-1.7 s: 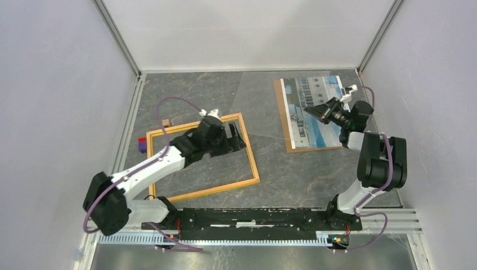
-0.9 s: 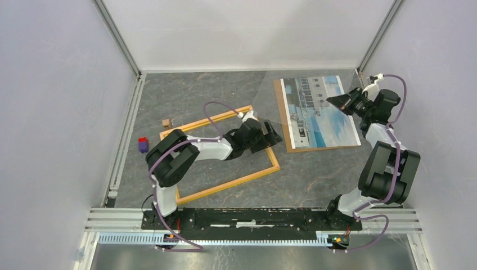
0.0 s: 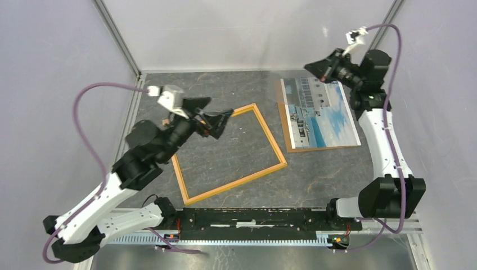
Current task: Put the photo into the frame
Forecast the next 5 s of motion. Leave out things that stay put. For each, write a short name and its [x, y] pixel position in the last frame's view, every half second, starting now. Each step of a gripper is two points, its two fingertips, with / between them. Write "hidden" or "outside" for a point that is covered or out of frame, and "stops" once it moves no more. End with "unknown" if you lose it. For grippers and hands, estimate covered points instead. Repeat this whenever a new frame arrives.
clear glass sheet: [300, 57] [253, 106] [214, 144] [218, 147] [221, 150] stops
robot's left gripper: [211, 97]/[232, 108] [177, 94]/[200, 102] [184, 94]/[210, 101] [192, 97]/[218, 105] stops
robot's right gripper: [305, 66]/[305, 66] [245, 97]/[245, 97] [239, 134]/[239, 134] [245, 134]/[245, 134] [249, 141]/[249, 141] [250, 140]/[250, 140] stops

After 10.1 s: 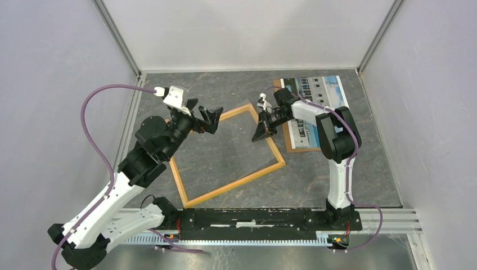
clear glass sheet: [221, 149] [219, 146] [218, 143] [209, 137] [207, 135] [211, 143] [215, 147] [216, 148] [217, 150] stops
robot's left gripper: [199, 99]/[222, 107] [197, 98]/[220, 105] [196, 98]/[219, 104] [180, 95]/[203, 100] [179, 94]/[202, 99] [181, 94]/[204, 99] [184, 94]/[206, 99] stops
robot's right gripper: [252, 140]/[252, 140] [250, 134]/[250, 134] [247, 130]/[247, 130] [228, 132]/[228, 132] [225, 124]/[225, 124] [229, 138]/[229, 138] [243, 139]/[243, 139] [245, 138]/[245, 138] [245, 140]/[245, 140] [246, 142]/[246, 142] [246, 142]/[249, 143]

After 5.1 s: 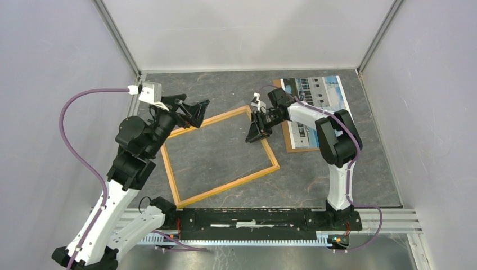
robot's right gripper: [246, 140]/[250, 141] [246, 138]/[253, 138] [249, 144]/[250, 144] [248, 143]/[248, 143] [245, 139]/[245, 139] [244, 141]/[250, 141] [250, 136]/[262, 133] [263, 148]/[271, 143] [265, 153]/[269, 150] [275, 147]/[279, 146] [280, 133]/[298, 129]

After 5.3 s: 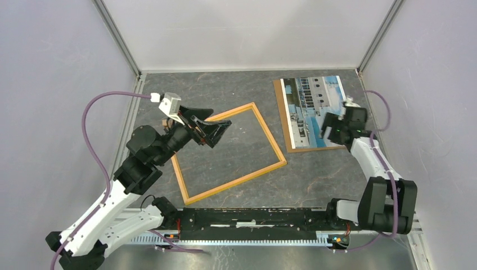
photo of building and sky: [318, 112] [318, 112] [318, 111] [314, 108] [309, 104] [303, 100] [301, 98] [301, 98] [301, 98] [301, 98] [305, 98]
robot's left gripper: [214, 109]/[230, 120] [216, 115]/[235, 126] [217, 114]/[235, 125] [214, 114]/[233, 125] [214, 114]/[233, 126] [215, 114]/[233, 126] [225, 116]/[244, 126] [264, 120]/[283, 124] [272, 113]/[291, 115] [267, 119]/[286, 116] [278, 119]/[294, 111]
robot's right gripper: [319, 134]/[338, 139] [349, 139]/[360, 152] [352, 133]/[361, 144] [350, 130]/[358, 140] [348, 123]/[353, 132] [338, 123]/[341, 130] [339, 128]/[339, 128] [331, 130]/[332, 131] [329, 120]/[333, 123] stops

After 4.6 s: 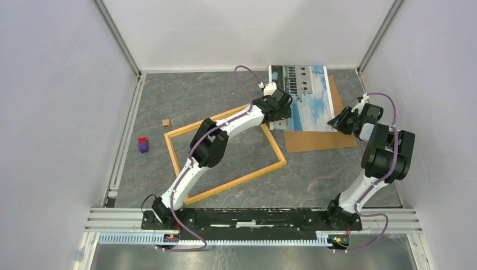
photo of building and sky: [301, 98] [307, 97] [310, 96] [302, 99] [289, 105] [285, 114] [282, 117] [278, 117] [244, 101] [209, 113] [224, 149]
robot's left gripper: [269, 119]/[287, 115] [280, 116]/[294, 108] [291, 111]/[295, 107] [284, 117]/[284, 117] [270, 113]/[270, 113] [264, 121]/[264, 121] [262, 119]/[262, 119] [241, 117]/[250, 110] [168, 87]/[186, 85] [159, 77]/[180, 79] [189, 87]/[209, 87]
robot's right gripper: [329, 122]/[333, 125] [328, 122]/[332, 125] [328, 122]/[332, 125] [325, 119]/[336, 124] [272, 124]/[291, 113] [275, 140]/[286, 124] [279, 136]/[287, 126] [289, 124]/[289, 124] [246, 96]/[246, 96] [232, 118]/[232, 118] [254, 126]/[254, 126]

